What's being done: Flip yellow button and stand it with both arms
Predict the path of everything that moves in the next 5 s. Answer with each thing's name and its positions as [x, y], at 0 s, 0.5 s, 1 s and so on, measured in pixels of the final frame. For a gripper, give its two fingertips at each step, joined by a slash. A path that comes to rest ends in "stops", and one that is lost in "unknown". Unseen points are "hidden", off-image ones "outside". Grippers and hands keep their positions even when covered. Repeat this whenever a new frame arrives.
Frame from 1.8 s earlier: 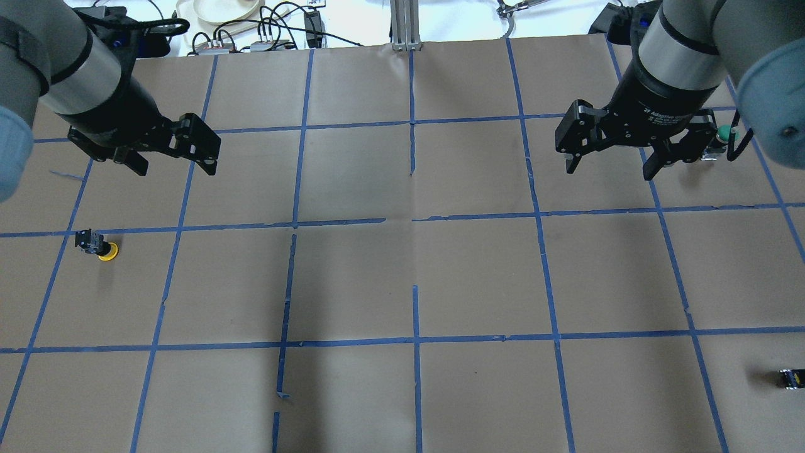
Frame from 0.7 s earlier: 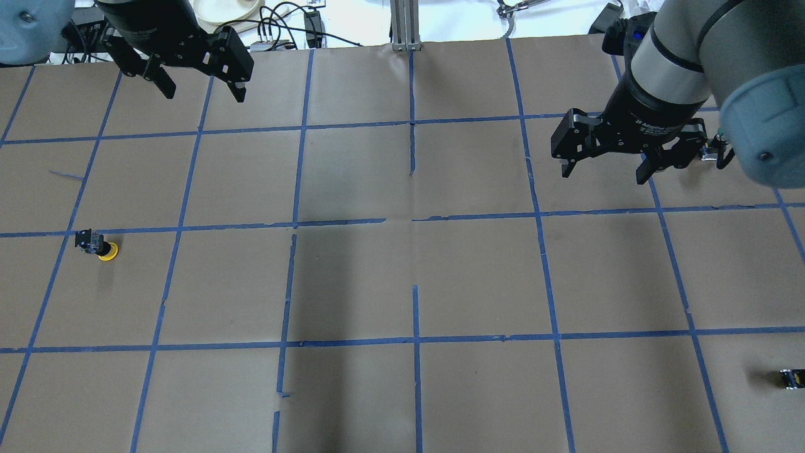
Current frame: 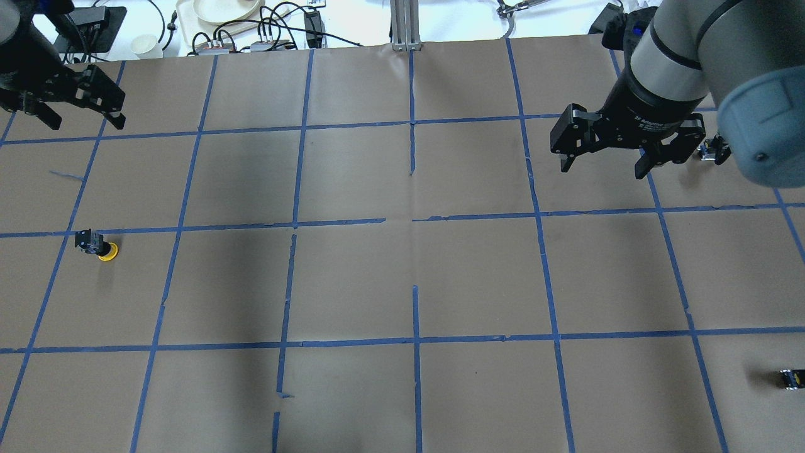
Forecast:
yellow push button: [97, 245] [97, 245] [97, 245] [97, 245] [97, 245] [98, 246] [100, 246] [126, 239] [185, 219] [243, 192] [295, 159]
robot's left gripper: [62, 125]/[122, 124] [38, 175]/[91, 171] [50, 217]/[98, 209] [58, 230]/[103, 225] [63, 239]/[105, 229] [70, 241]/[106, 231] [79, 241]/[97, 236] [98, 234]/[113, 230] [168, 212]/[183, 206] [221, 201]/[234, 191] [267, 159]/[273, 141]
robot's right gripper: [565, 166]/[632, 173] [567, 167]/[635, 173] [576, 167]/[644, 169] [577, 165]/[645, 167] [576, 172]/[644, 175] [577, 173]/[646, 176] [577, 160]/[645, 163] [573, 146]/[641, 150] [567, 124]/[633, 137] [542, 101]/[582, 153] [510, 89]/[532, 154]

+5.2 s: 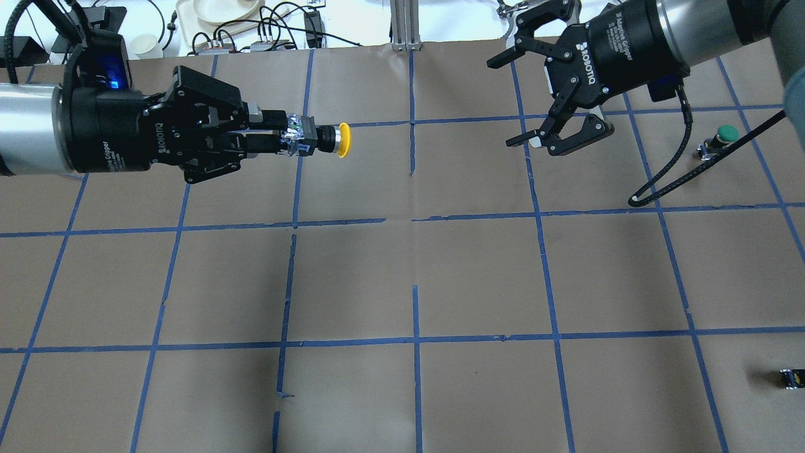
yellow push button: [316, 137] [336, 110] [339, 96] [340, 93] [340, 93] [340, 93] [340, 92] [341, 90] [343, 84] [379, 81] [462, 100]
robot's left gripper: [287, 141]/[290, 121] [309, 119]/[308, 95] [312, 104]/[308, 78] [313, 104]/[308, 77] [313, 105]/[309, 78] [313, 105]/[309, 79] [313, 104]/[309, 78] [313, 104]/[309, 78] [311, 118]/[303, 70] [305, 134]/[292, 61] [293, 161]/[298, 97]
robot's right gripper: [489, 69]/[506, 140] [450, 40]/[457, 118] [412, 39]/[418, 118] [393, 37]/[398, 116] [373, 52]/[380, 128] [363, 58]/[369, 128] [356, 69]/[360, 117] [353, 74]/[355, 106] [353, 69]/[355, 102] [397, 48]/[398, 81] [470, 83]/[478, 113]

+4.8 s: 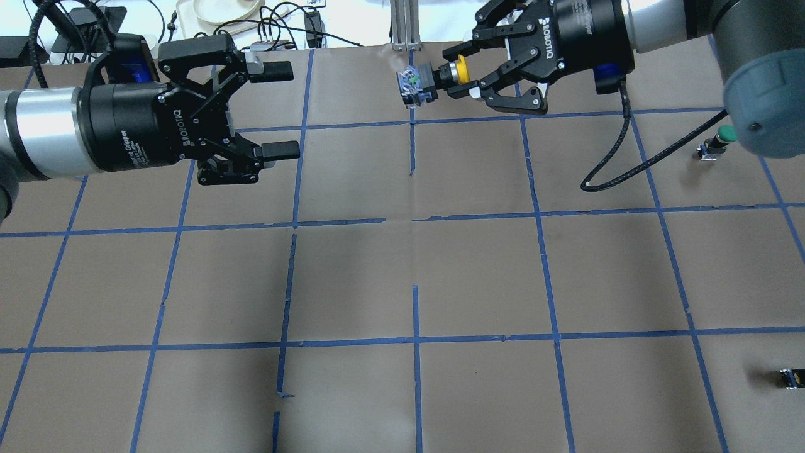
yellow push button: [431, 81] [530, 137] [652, 177] [718, 185] [755, 201] [773, 213] [763, 224] [756, 230] [752, 234] [749, 238] [744, 236]
robot's left gripper: [302, 147]/[296, 76] [256, 183]/[282, 135] [166, 131]/[221, 106] [184, 85]/[251, 81] [210, 106]/[273, 102] [200, 107]/[263, 101] [188, 117]/[252, 111] [186, 119]/[251, 113] [187, 121]/[251, 114] [179, 130]/[243, 120] [182, 134]/[245, 123]
robot's right gripper: [448, 63]/[452, 95] [532, 117]/[546, 141] [644, 161]/[669, 172] [711, 172]/[739, 174] [753, 192]/[779, 191] [765, 207]/[788, 206] [762, 217]/[782, 215] [746, 226]/[765, 225] [743, 231]/[762, 229] stops

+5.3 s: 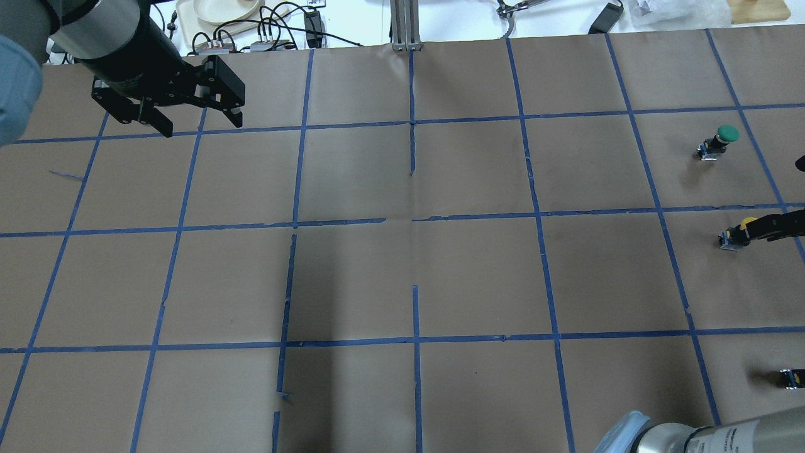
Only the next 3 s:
robot's left gripper: [175, 132]/[238, 122] [149, 130]/[216, 124] [162, 138]/[227, 134] [169, 148]/[233, 144] stops
robot's right gripper: [740, 236]/[767, 235] [767, 227]/outside [775, 167]/outside [676, 139]/[744, 146] [596, 178]/[668, 180] [573, 197]/[645, 198] [600, 192]/[675, 194]

